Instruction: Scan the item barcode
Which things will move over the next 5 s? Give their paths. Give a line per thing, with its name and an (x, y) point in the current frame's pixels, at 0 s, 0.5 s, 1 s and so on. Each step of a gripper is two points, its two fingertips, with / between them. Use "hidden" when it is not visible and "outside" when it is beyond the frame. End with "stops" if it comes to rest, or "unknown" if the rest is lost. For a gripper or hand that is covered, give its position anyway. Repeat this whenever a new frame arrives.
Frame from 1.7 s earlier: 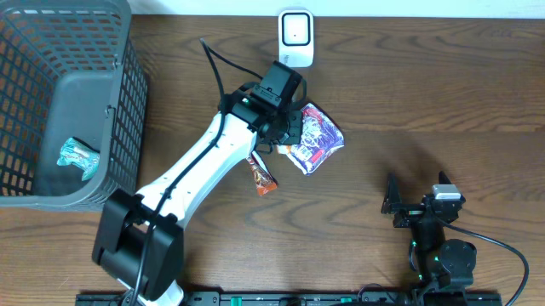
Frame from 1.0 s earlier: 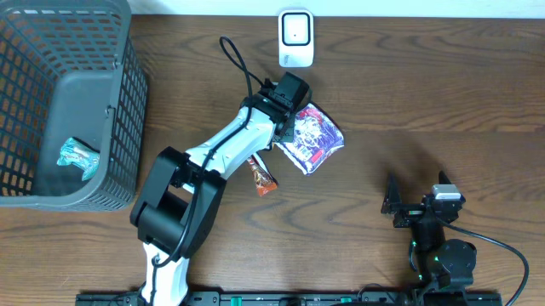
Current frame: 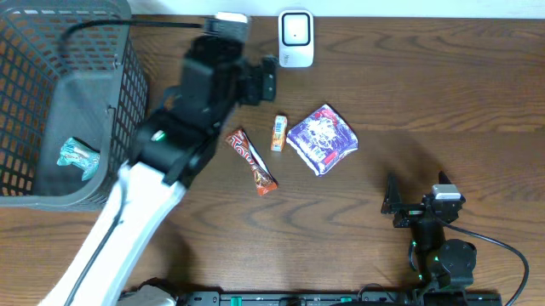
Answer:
teal wrapped packet: (79, 158) hidden (79, 158) (79, 158) (79, 158) (79, 158) (79, 158) (79, 158) (61, 108) (106, 42) (224, 66)
robot's left gripper: (215, 50)/(267, 54) (94, 32)/(151, 15) outside/(35, 27) outside/(44, 54) (2, 138)/(38, 104) (48, 156)/(77, 123) (67, 171)/(94, 142) (84, 160)/(85, 158) (38, 105)/(41, 101) (114, 21)/(118, 18) (237, 77)/(241, 76)

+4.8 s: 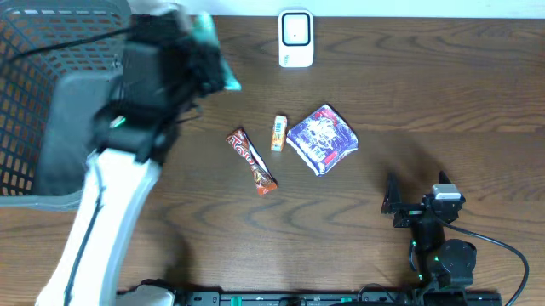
teal wrapped packet: (213, 52) (241, 88) (268, 124) stops
robot's left gripper: (213, 58)/(218, 56) (251, 100)/(258, 100) (243, 100)/(277, 97) (189, 114)/(238, 107) (173, 158)/(223, 152) stops

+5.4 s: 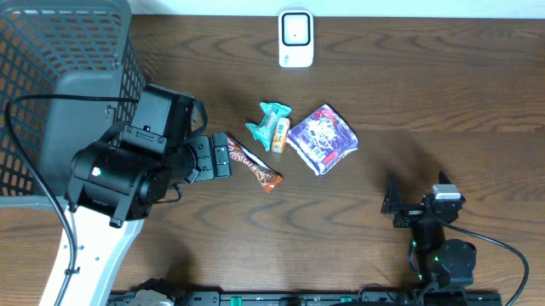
purple and red pouch: (322, 139) (322, 139) (322, 139) (322, 139) (322, 139) (321, 140) (330, 138) (353, 132) (368, 127) (349, 128) (334, 129)
robot's right gripper: (391, 174)/(437, 172) (370, 185)/(399, 165) (374, 173)/(408, 152) (350, 129)/(383, 127) (345, 124)/(375, 136) (336, 135)/(361, 150) (339, 141)/(339, 141) (392, 114)/(393, 114) (367, 127)/(374, 127) (312, 102)/(356, 97) (346, 96)/(380, 90)

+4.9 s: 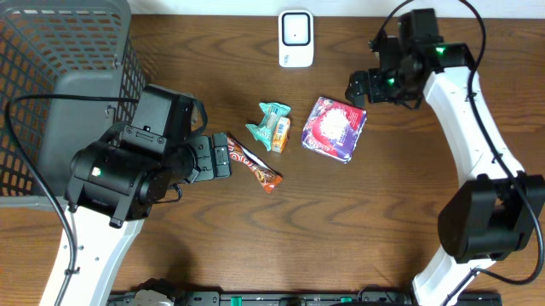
purple and red pouch: (334, 129) (332, 131) (323, 140) (323, 140) (321, 115) (309, 56) (350, 44) (432, 73) (498, 115) (511, 124) (511, 124)
robot's right gripper: (347, 95)/(385, 91) (334, 124)/(359, 120) (332, 130)/(360, 124) (325, 129)/(355, 126) (329, 133)/(330, 133) (325, 34)/(327, 34) (305, 40)/(307, 40) (447, 71)/(449, 73) (519, 96)/(524, 123) (476, 57)/(495, 91) (322, 100)/(347, 107)

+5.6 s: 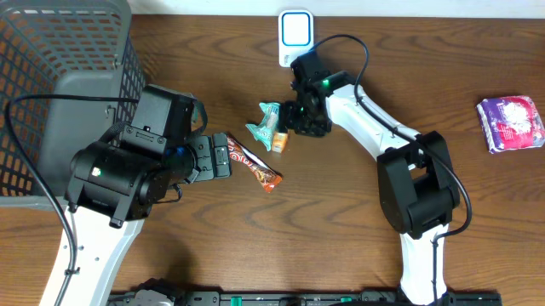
small orange pack: (280, 135) (304, 147) (309, 150) hidden hidden (315, 144) (326, 142) (337, 141) (339, 142) (338, 130) (337, 112)
robot's right gripper: (281, 130)/(304, 133) (312, 135)/(340, 136) (298, 140)/(323, 140) (301, 142)/(323, 143) (306, 146)/(323, 146) (315, 135)/(316, 135) (317, 118)/(318, 119) (334, 137)/(342, 141) (343, 130)/(358, 137) (342, 142)/(343, 142) (335, 58)/(335, 58)

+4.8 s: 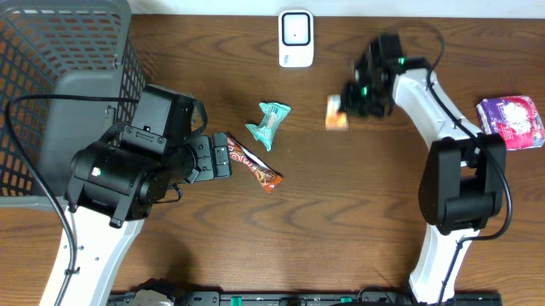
teal wrapped packet: (268, 124) (268, 124) (268, 124) (268, 124) (268, 124) (268, 124) (268, 124) (273, 126) (282, 129) (289, 131) (289, 131)
small orange pack: (337, 112) hidden hidden hidden (458, 111) (453, 112) stops
robot's right gripper: (341, 110)/(341, 110) (315, 17)/(315, 17) (314, 33)/(314, 33) (439, 53)/(439, 53) (467, 95)/(504, 107) (416, 93)/(448, 106) (305, 90)/(335, 99) (252, 105)/(284, 114) (270, 133)/(295, 137) (297, 119)/(324, 118) (278, 119)/(305, 128)

